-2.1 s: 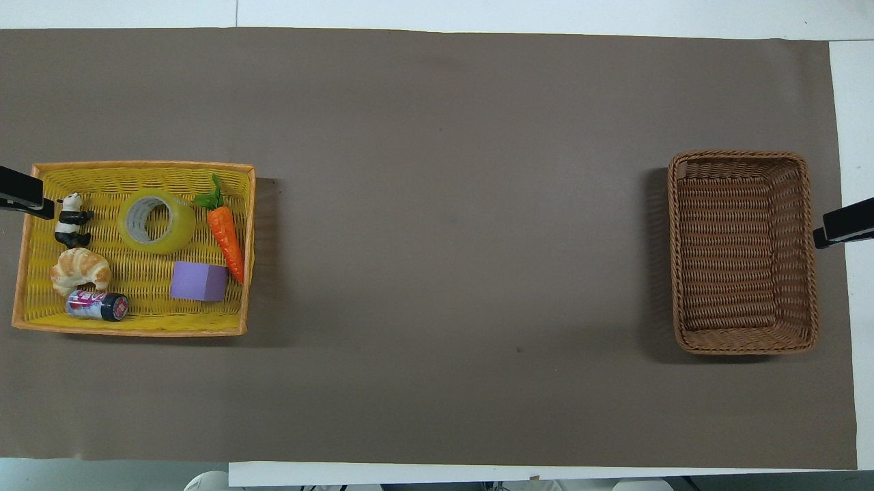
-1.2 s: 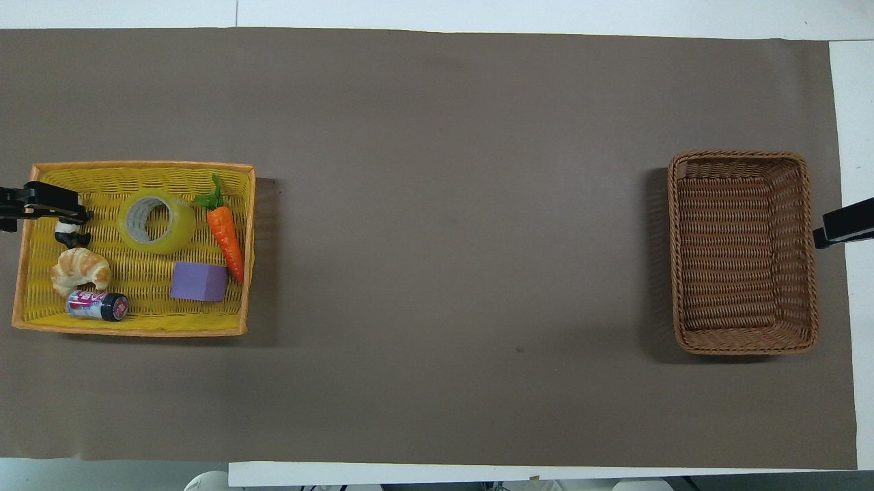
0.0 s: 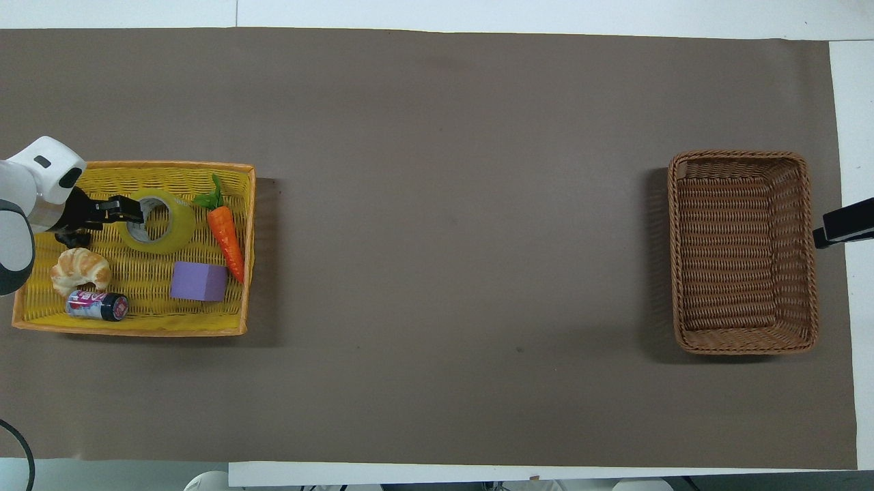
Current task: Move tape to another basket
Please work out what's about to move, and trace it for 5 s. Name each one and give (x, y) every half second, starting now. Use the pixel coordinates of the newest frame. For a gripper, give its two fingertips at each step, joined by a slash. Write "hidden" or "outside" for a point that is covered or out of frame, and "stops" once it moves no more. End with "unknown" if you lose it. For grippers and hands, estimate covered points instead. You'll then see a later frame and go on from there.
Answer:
yellow tape roll: (156, 221) (156, 221) (158, 219) (170, 184) (370, 207) (406, 217) stops
robot's left gripper: (133, 216)/(94, 223) (149, 228)/(111, 234) (142, 229)/(123, 233) (149, 196)/(137, 200) (347, 218)/(334, 223) (383, 232)/(370, 237) stops
robot's right gripper: outside/(820, 239) outside/(820, 239) outside/(820, 239) outside/(820, 239) outside/(820, 239) outside/(820, 239) (829, 233)/(760, 237) (623, 201)/(586, 191) (490, 197)/(463, 169) (465, 218)/(437, 189) (453, 230)/(423, 203)

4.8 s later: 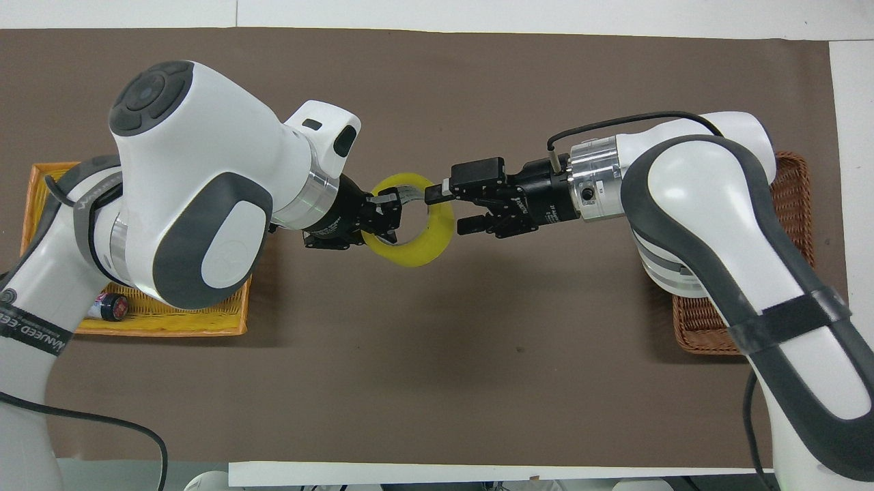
yellow tape roll: (408, 220) (408, 220) (408, 221) (407, 225) (450, 219) (594, 222) (731, 246) (739, 263) (736, 266) (733, 266) (740, 260)
robot's left gripper: (387, 235)/(374, 240) (386, 235)/(373, 240) (387, 236)/(374, 242) (390, 222)/(356, 237) (235, 162)/(177, 192) (86, 156)/(27, 182) (61, 157)/(2, 184) (27, 180)/outside (25, 190)/outside (60, 177)/outside (47, 176)/outside
robot's right gripper: (458, 225)/(429, 197) (451, 230)/(422, 204) (439, 228)/(422, 213) (439, 231)/(422, 217) (448, 231)/(431, 218) (613, 221)/(602, 213) (787, 257)/(781, 254) (759, 262)/(754, 262) (758, 264)/(751, 264) (754, 262)/(746, 265) (767, 246)/(746, 255)

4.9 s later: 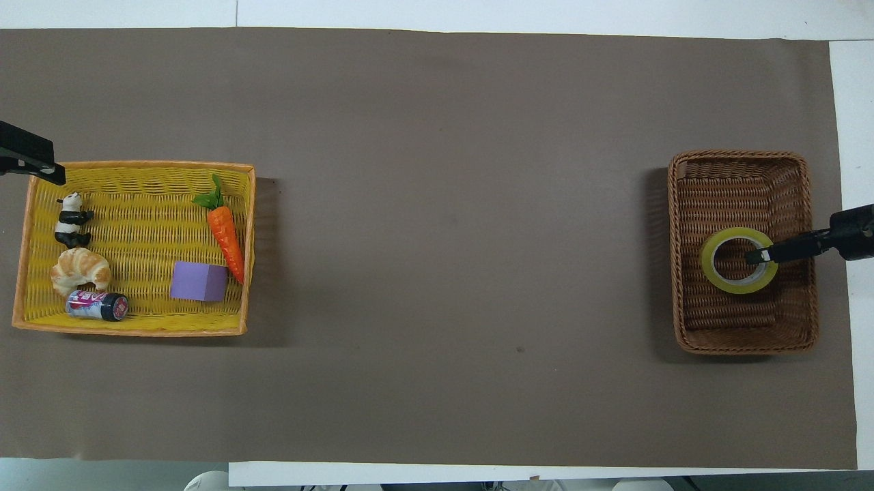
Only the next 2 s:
robot's right gripper: (764, 251)/(745, 258) (797, 198)/(759, 221) (825, 204)/(766, 218) (870, 209)/(798, 212) (856, 199)/(784, 200)

